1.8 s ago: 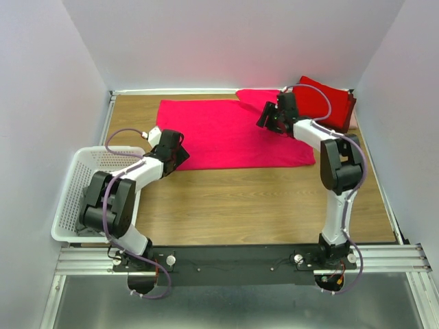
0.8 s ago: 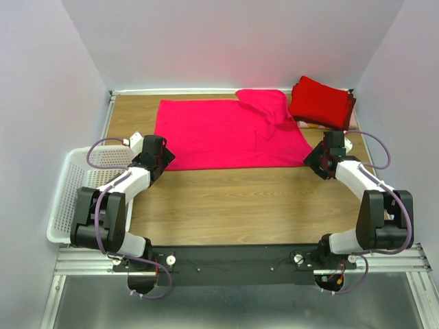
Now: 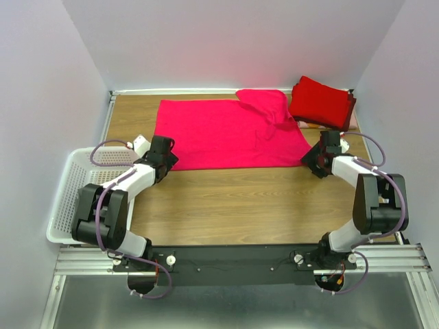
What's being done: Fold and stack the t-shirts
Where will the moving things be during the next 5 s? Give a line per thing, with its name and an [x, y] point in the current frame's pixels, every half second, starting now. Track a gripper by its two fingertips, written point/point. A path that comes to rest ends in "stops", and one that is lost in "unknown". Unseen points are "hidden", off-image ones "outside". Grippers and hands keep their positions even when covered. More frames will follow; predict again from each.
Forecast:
pink t-shirt: [233, 132] [233, 132] [233, 132] [233, 132] [233, 132] [233, 132] [233, 132] [235, 133] [240, 142] [243, 159] [245, 171]
robot's left gripper: [159, 172]/[170, 160] [157, 178]/[169, 165] [156, 179]/[167, 167] [154, 180]/[165, 167] [154, 178]/[164, 167] [155, 176]/[163, 167] [159, 168]/[159, 168] [161, 167]/[161, 167] [164, 175]/[164, 175] [160, 179]/[160, 179] [157, 193]/[170, 180]
robot's right gripper: [304, 162]/[313, 171] [306, 157]/[313, 165] [305, 154]/[313, 164] [308, 160]/[310, 162] [309, 160]/[309, 160] [310, 160]/[310, 160] [310, 159]/[310, 159] [315, 158]/[315, 158] [328, 164]/[328, 164] [330, 181]/[330, 181] [326, 175]/[339, 193]

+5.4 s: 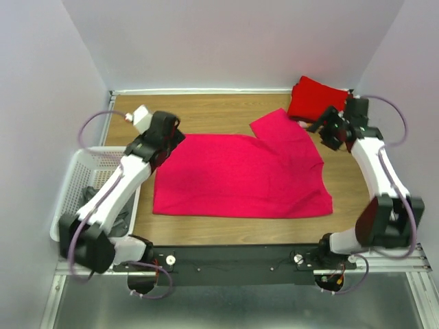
robot's left gripper: [162, 148]/[176, 135] [159, 136]/[170, 128] [163, 137]/[173, 129] [161, 138]/[171, 131] [161, 140]/[171, 132] [159, 139]/[169, 132] [159, 136]/[169, 129] [161, 133]/[168, 128] [165, 132]/[165, 132] stops
robot's right gripper: [309, 130]/[322, 142] [285, 105]/[293, 108] [277, 115]/[284, 117] [291, 118]/[299, 120] [292, 117]/[303, 121] [288, 117]/[297, 119] [289, 117]/[289, 117] [288, 117]/[289, 117] [283, 115]/[295, 118] [282, 113]/[296, 117] [284, 115]/[291, 117]

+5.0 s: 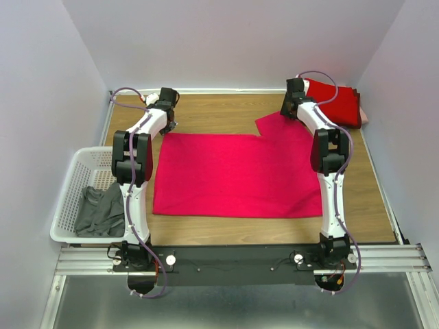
pink t-shirt: [244, 172] [244, 171] [238, 167] [235, 168] [234, 173] [234, 176] stops
robot's left gripper: [165, 132]/[165, 132] [163, 130]/[163, 130] [160, 118]/[160, 118] [154, 131]/[154, 131] [152, 141]/[152, 141] [150, 146]/[150, 146] [149, 155]/[149, 155] [146, 157]/[155, 149] [185, 147]/[191, 144] [197, 160]/[203, 159] [198, 159]/[203, 158]
robot's right gripper: [284, 115]/[291, 117] [286, 115]/[286, 115] [291, 103]/[291, 103] [300, 120]/[300, 120] [306, 137]/[306, 137] [309, 148]/[309, 148] [309, 160]/[309, 160] [302, 162]/[313, 170] [290, 154]/[300, 159] [291, 169]/[301, 174] [292, 175]/[302, 181]

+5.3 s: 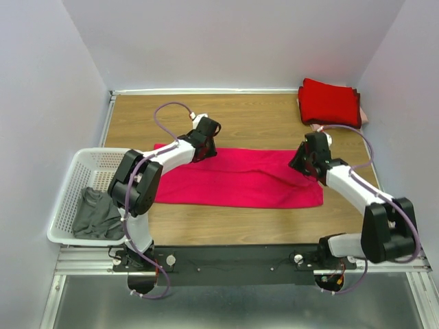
robot's left gripper: [207, 153]/[212, 153] [216, 156]/[221, 155] stops
robot's right gripper: [290, 163]/[297, 167] [277, 161]/[281, 163] [277, 163]/[277, 163] [273, 170]/[273, 170] [267, 185]/[269, 186] [273, 172]/[278, 174] [272, 180]/[280, 182] [270, 184]/[276, 186] [269, 185]/[269, 185] [260, 189]/[260, 189] [255, 189]/[258, 190]

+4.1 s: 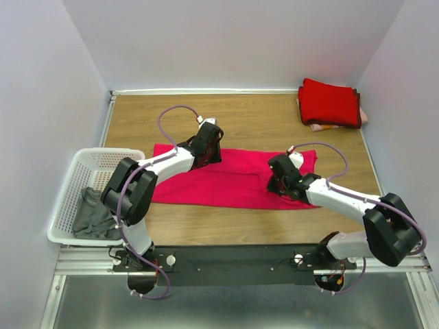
pink t-shirt: [234, 178] [234, 178] [234, 178] [234, 178] [234, 178] [231, 172] [232, 173] [235, 174] [235, 171] [235, 170] [235, 167]
robot's left gripper: [215, 158]/[220, 157] [215, 158]/[220, 157] [215, 157]/[220, 157] [206, 156]/[211, 155] [194, 168]/[199, 167] [192, 183]/[197, 182] [210, 195]/[212, 195] [239, 207]/[243, 208] [210, 160]/[218, 158] [187, 175]/[193, 173] [186, 177]/[191, 175]
robot's right gripper: [269, 185]/[269, 185] [259, 190]/[259, 190] [253, 188]/[259, 191] [262, 181]/[271, 185] [290, 179]/[297, 183] [286, 165]/[296, 170] [277, 144]/[287, 146] [263, 121]/[277, 120] [262, 108]/[280, 107] [268, 126]/[280, 128] [267, 130]/[276, 131]

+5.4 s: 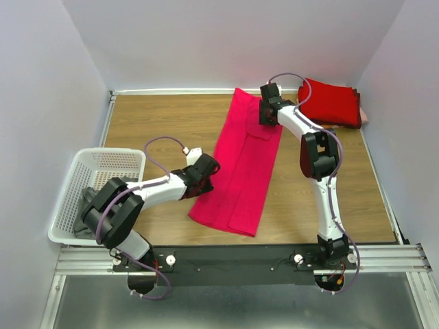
pink t-shirt: [240, 164] [248, 162] [248, 162] [248, 162] [248, 162] [248, 162] [248, 162] [248, 162] [248, 165] [250, 169] [250, 156]
robot's left gripper: [204, 188]/[209, 186] [213, 199]/[218, 198] [207, 188]/[214, 186] [204, 184]/[213, 182] [205, 199]/[212, 198] [208, 214]/[217, 213] [204, 220]/[216, 218] [204, 220]/[216, 218] [211, 219]/[214, 219] [223, 232]/[223, 232] [231, 197]/[231, 197]
robot's right gripper: [263, 124]/[274, 124] [260, 119]/[272, 118] [260, 118]/[276, 116] [267, 108]/[286, 107] [272, 161]/[289, 164] [269, 197]/[282, 201] [272, 213]/[283, 217] [275, 224]/[282, 227] [272, 225]/[275, 227] [273, 230]/[273, 230] [271, 194]/[271, 194]

